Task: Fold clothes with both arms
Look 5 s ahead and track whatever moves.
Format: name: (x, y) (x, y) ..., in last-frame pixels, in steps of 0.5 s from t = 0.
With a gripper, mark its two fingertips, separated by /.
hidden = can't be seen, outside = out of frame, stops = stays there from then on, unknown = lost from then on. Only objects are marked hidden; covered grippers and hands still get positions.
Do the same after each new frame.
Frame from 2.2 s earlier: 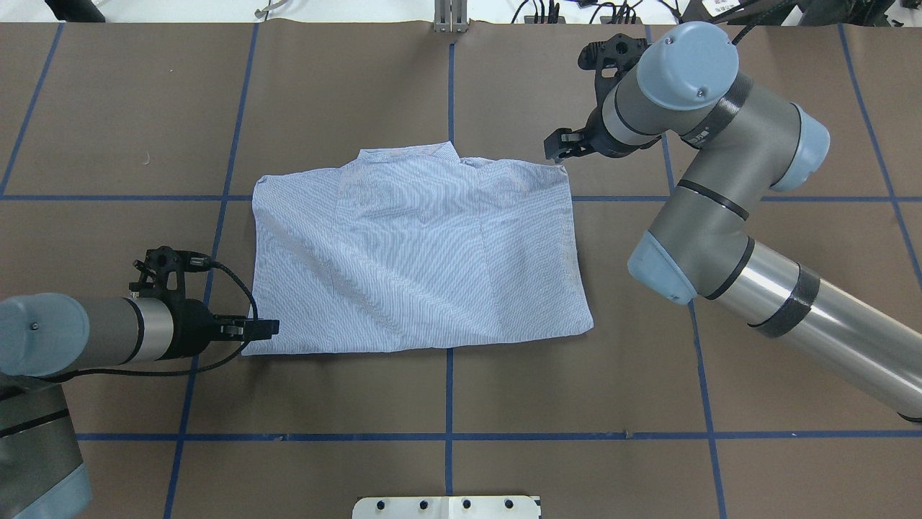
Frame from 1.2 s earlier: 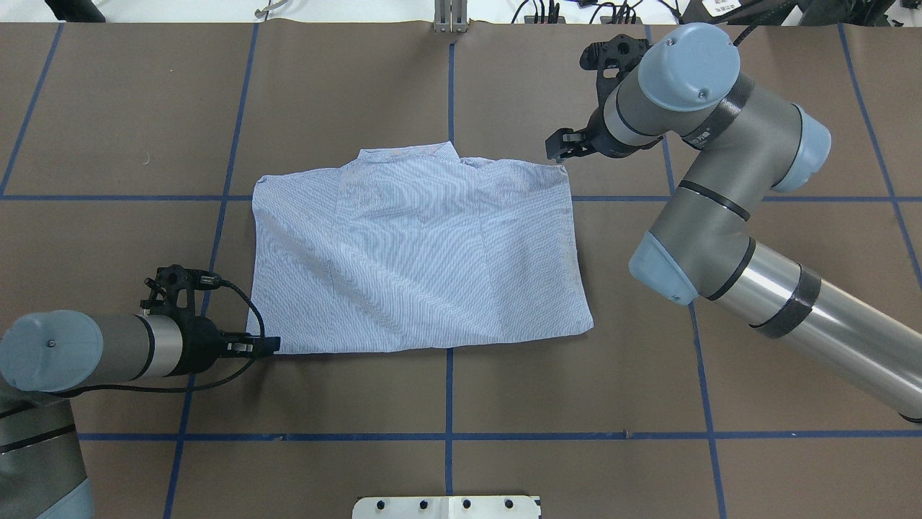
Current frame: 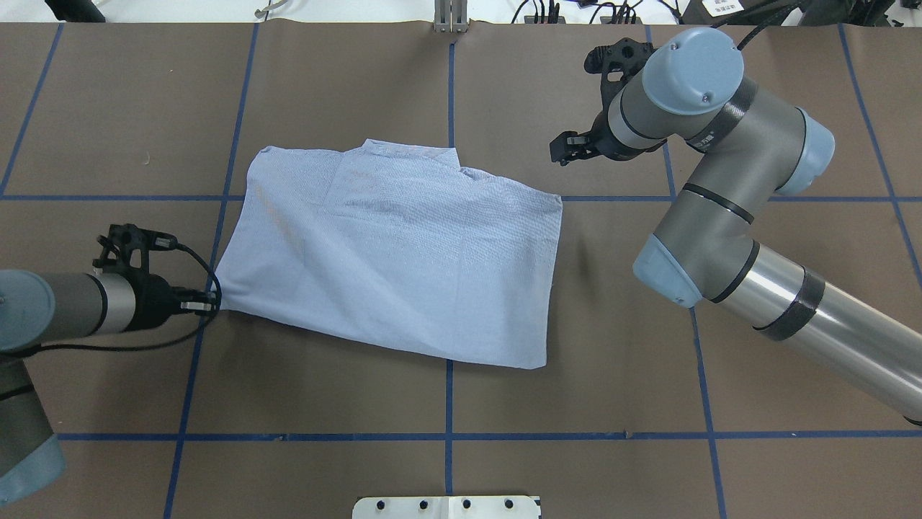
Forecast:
light blue striped shirt: (402, 251) (374, 228) (376, 201) (379, 193) stops
robot's left gripper: (219, 296)/(220, 296) (215, 168)/(216, 168) (285, 75)/(286, 75) (304, 53)/(310, 54) (254, 66)/(302, 74) (200, 98)/(252, 108) (188, 109)/(240, 119) stops
robot's right gripper: (563, 160)/(616, 154) (563, 160)/(616, 155) (563, 159)/(616, 154) (555, 166)/(609, 162) (497, 183)/(552, 193) (464, 246)/(513, 270) (449, 283)/(488, 309) (445, 288)/(479, 311) (445, 294)/(472, 311) (444, 301)/(468, 317) (445, 302)/(460, 312)

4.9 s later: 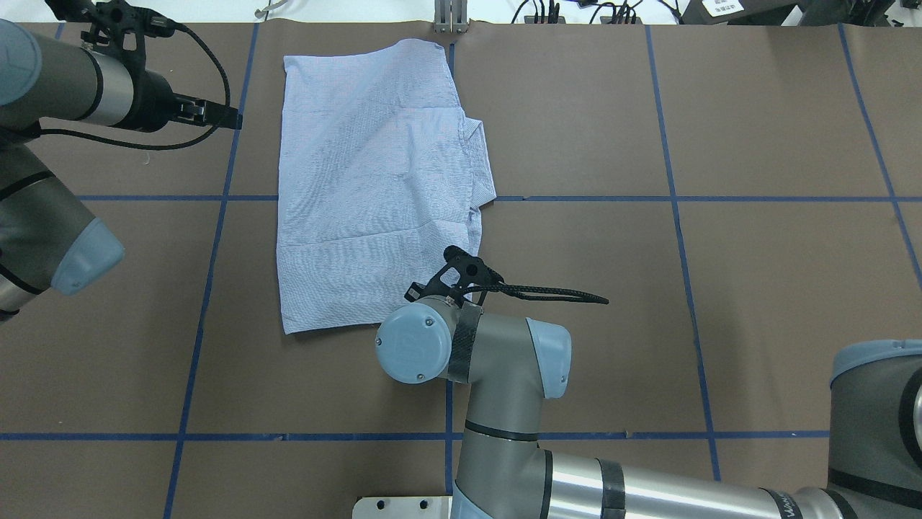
light blue striped shirt: (379, 193) (380, 193) (383, 193) (389, 194) (391, 195) (392, 196) (392, 196) (394, 200) (401, 216) (411, 278) (413, 294)
robot's left gripper: (187, 111)/(239, 121) (187, 111)/(239, 121) (193, 136)/(244, 141) (256, 234)/(303, 224) (307, 311)/(346, 290) (320, 338)/(356, 319) (325, 342)/(356, 326) (341, 333)/(344, 332) (356, 339)/(356, 339) (376, 399)/(377, 399) (356, 388)/(357, 387)
robot's right gripper: (446, 303)/(462, 313) (446, 305)/(447, 306) (450, 294)/(451, 294) (466, 281)/(467, 281) (475, 279)/(476, 280) (479, 280)/(480, 281) (479, 280)/(480, 280) (481, 280)/(481, 281) (503, 292)/(504, 292) (528, 351)/(529, 352) (521, 330)/(521, 331)

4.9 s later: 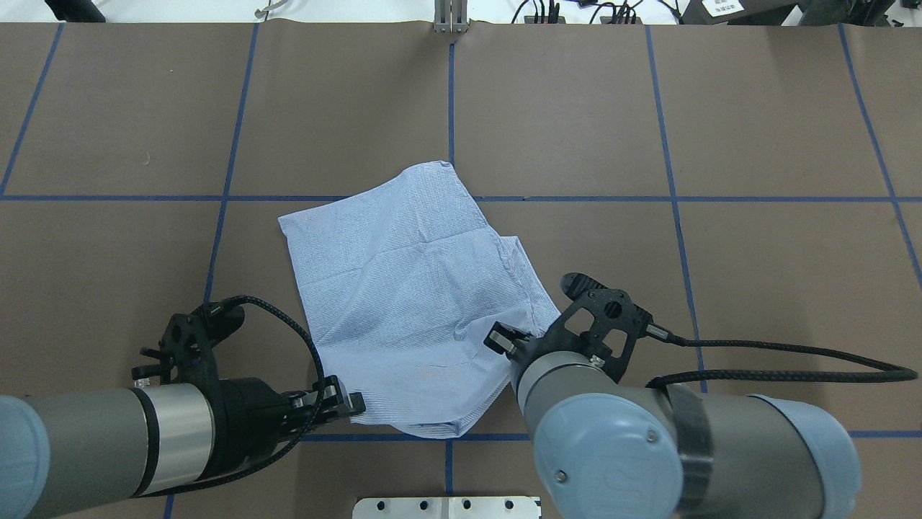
light blue striped shirt: (413, 297) (410, 280) (402, 266) (393, 251) (393, 244) stops
robot's left gripper: (362, 400)/(363, 400) (327, 309)/(327, 309) (305, 226)/(305, 226) (290, 188)/(290, 188) (289, 185)/(289, 185) (292, 187)/(292, 187) (293, 187)/(294, 187) (275, 195)/(318, 188) (224, 195)/(279, 196) (51, 164)/(110, 184) outside
robot's right gripper: (527, 343)/(528, 343) (485, 265)/(485, 266) (446, 200)/(447, 200) (428, 168)/(428, 169) (426, 161)/(427, 161) (429, 166)/(430, 166) (433, 170)/(434, 170) (414, 144)/(429, 147) (454, 96)/(512, 99) (671, 111)/(733, 97) (902, 160)/outside

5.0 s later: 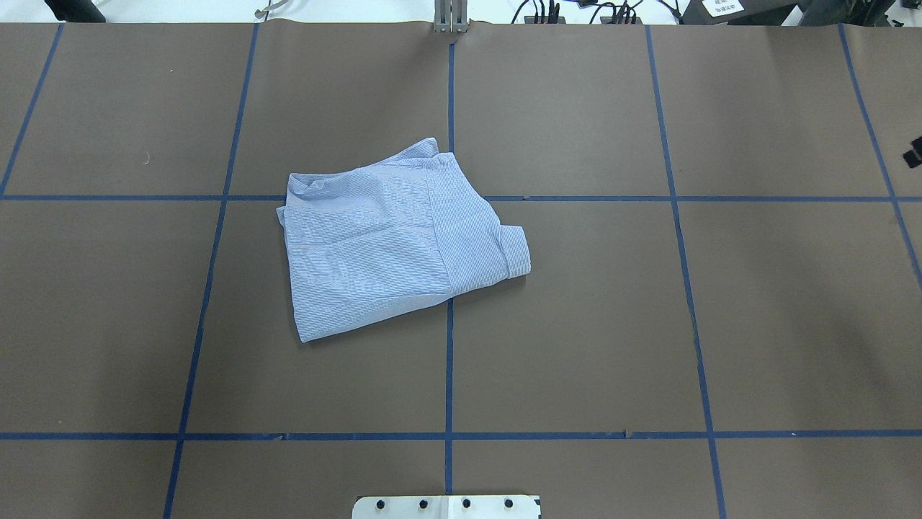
robot's right gripper: (915, 166)/outside outside outside outside outside outside stops

